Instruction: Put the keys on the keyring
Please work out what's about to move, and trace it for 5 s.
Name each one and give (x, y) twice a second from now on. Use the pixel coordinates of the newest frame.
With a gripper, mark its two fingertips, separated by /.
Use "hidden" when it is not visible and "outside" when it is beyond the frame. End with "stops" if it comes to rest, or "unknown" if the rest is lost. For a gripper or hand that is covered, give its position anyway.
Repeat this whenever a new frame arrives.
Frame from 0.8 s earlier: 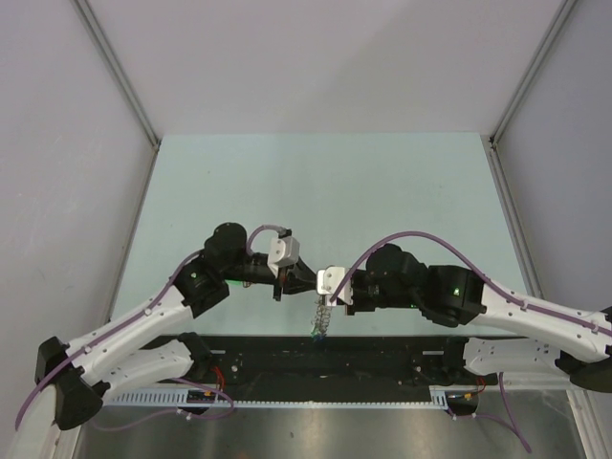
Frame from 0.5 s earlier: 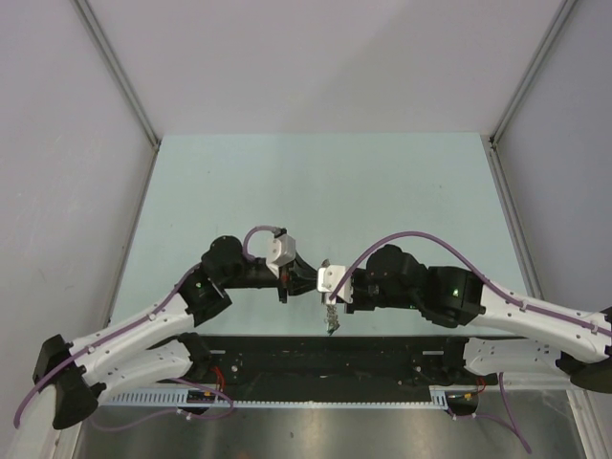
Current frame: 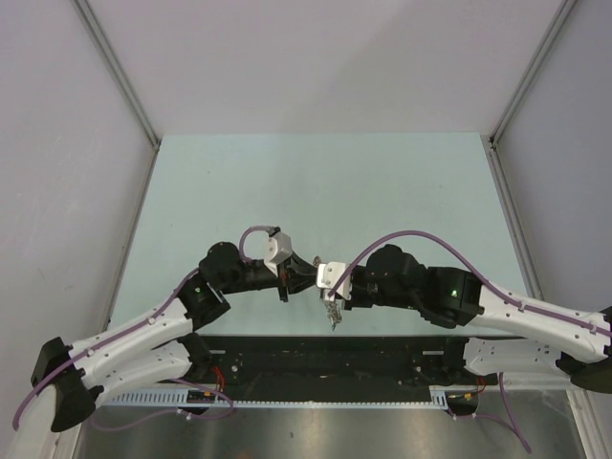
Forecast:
large metal keyring disc with tagged keys: (326, 294) (325, 299) (332, 290) (331, 260) (332, 231) (352, 226) (364, 227) (396, 235) (403, 239) (391, 234) (385, 230)
robot's left gripper: (328, 274)/(328, 274) (324, 266)/(327, 275) (288, 234)/(304, 256) (245, 226)/(274, 245) (234, 225)/(264, 238) (223, 224)/(255, 232) (201, 229)/(234, 230) (185, 233)/(216, 226) (175, 237)/(204, 226) (171, 239)/(201, 231) (166, 242)/(195, 232)
robot's right gripper: (333, 284)/(333, 284) (334, 283)/(334, 283) (333, 277)/(333, 277) (330, 247)/(330, 247) (339, 207)/(339, 207) (358, 207)/(358, 207) (369, 210)/(369, 210) (395, 218)/(395, 218) (422, 234)/(429, 235) (441, 234)/(471, 245) (461, 235)/(491, 248)

